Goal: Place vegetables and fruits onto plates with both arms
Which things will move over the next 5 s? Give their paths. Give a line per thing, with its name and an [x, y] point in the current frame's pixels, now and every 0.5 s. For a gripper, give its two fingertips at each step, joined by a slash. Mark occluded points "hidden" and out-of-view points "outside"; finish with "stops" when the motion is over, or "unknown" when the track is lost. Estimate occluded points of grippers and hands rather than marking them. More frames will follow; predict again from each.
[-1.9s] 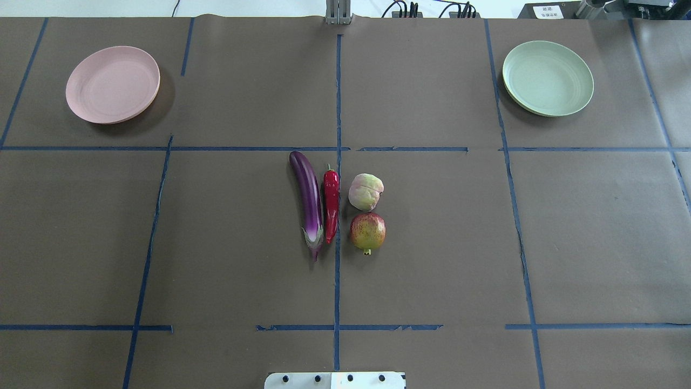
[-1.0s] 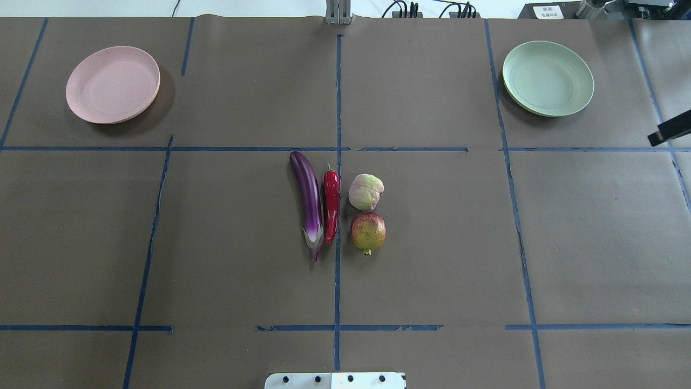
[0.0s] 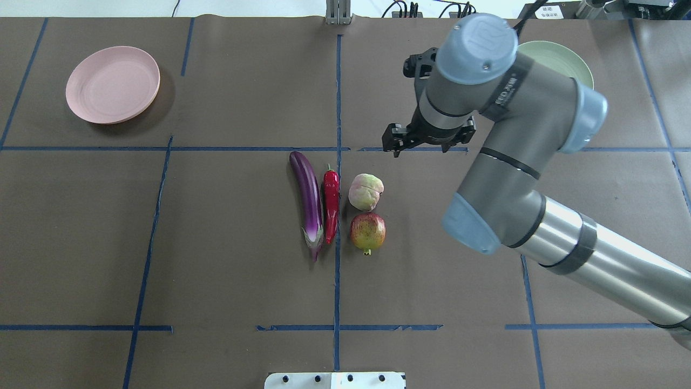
pale green-pink peach: [366, 191] [366, 191] [365, 192] [364, 185] [398, 147] [474, 78] [536, 67] [573, 89] [566, 96] [558, 97] [555, 97]
robot's right gripper: [395, 153]/[439, 149] [349, 166]/[390, 161] [346, 190]/[385, 183] [348, 196]/[385, 188] [364, 148]/[397, 142] [447, 81]/[479, 69] [527, 68]/[555, 55] [559, 95]/[585, 84] [548, 88]/[580, 76] [529, 67]/[564, 59] [581, 58]/[616, 51]

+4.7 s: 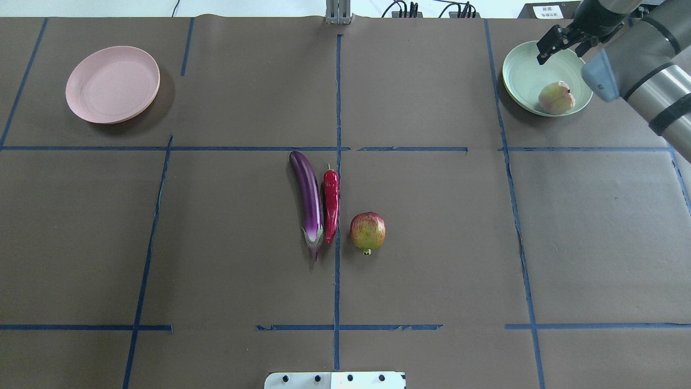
purple eggplant: [309, 202] [309, 202] [309, 202] [309, 202] [309, 202] [309, 202] [308, 202] [307, 200] [286, 185] [220, 147] [155, 109]
robot's left gripper: outside outside outside [93, 156]/[135, 159] [219, 177]/[260, 169] [274, 189]/[310, 178] [288, 198]/[320, 189] [293, 200]/[317, 193] [270, 155]/[284, 152] [164, 78]/[178, 78] [104, 70]/[117, 71]
robot's right gripper: [539, 63]/[574, 55] [608, 65]/[644, 57] [690, 119]/outside outside stops

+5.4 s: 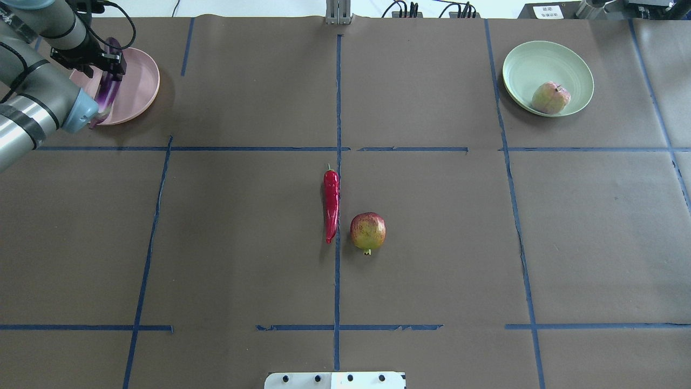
red-green pomegranate: [367, 231] [367, 231] [367, 231] [367, 231] [367, 231] [367, 231] [371, 231] [381, 217] [443, 146] [505, 76] [558, 57]
robot's left gripper: [94, 77]/[119, 79] [67, 70]/[103, 72] [58, 66]/[94, 67] [59, 65]/[96, 65] [75, 71]/[114, 67] [87, 82]/[127, 76] [89, 84]/[129, 78] [89, 85]/[129, 78] [93, 91]/[132, 85] [113, 106]/[152, 100] [117, 109]/[157, 103]
robot's right gripper: outside [680, 143]/outside [536, 146]/[576, 141] [413, 182]/[458, 180] [363, 215]/[407, 213] [351, 224]/[392, 222] [352, 234]/[392, 230] [355, 222]/[389, 219] [401, 138]/[436, 133] [505, 58]/[536, 47] [546, 63]/[573, 52]

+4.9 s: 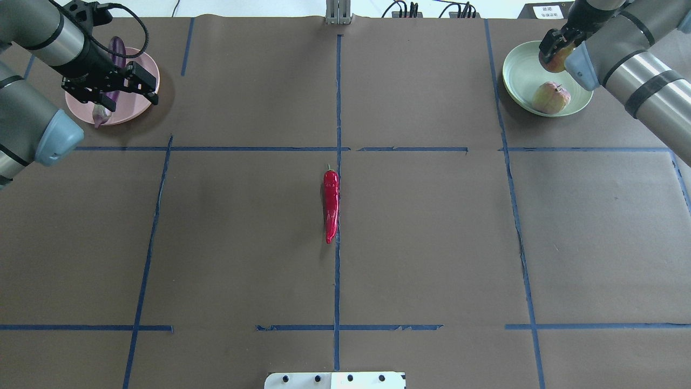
red chili pepper: [331, 204] [331, 204] [331, 204] [331, 204] [331, 204] [331, 204] [331, 204] [318, 182] [222, 91] [156, 69] [117, 58]
red-green pomegranate: [557, 56] [560, 67] [563, 75] stops
robot's left gripper: [117, 108]/[156, 103] [121, 111]/[161, 105] [153, 124]/[193, 117] [234, 170]/[275, 159] [300, 214]/[340, 204] [320, 226]/[353, 219] [321, 232]/[342, 228] [322, 215]/[332, 213] [225, 125]/[236, 122] [125, 73]/[136, 73] [99, 74]/[122, 76]
robot's right gripper: [544, 61]/[571, 50] [549, 69]/[581, 59] [563, 48]/[599, 43] [617, 62]/[654, 59] [670, 122]/outside [683, 142]/outside [683, 143]/outside [682, 141]/outside [686, 148]/outside stops

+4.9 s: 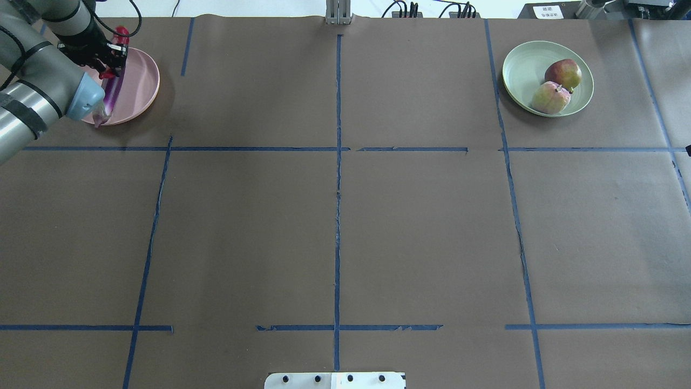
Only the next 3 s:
red chili pepper: [116, 56] [130, 72] stops
robot's left gripper: [102, 75]/[119, 76] [87, 83]/[125, 84] [13, 76]/[51, 82] outside outside outside outside
robot's right gripper: [688, 152]/outside [690, 154]/outside outside outside outside stops

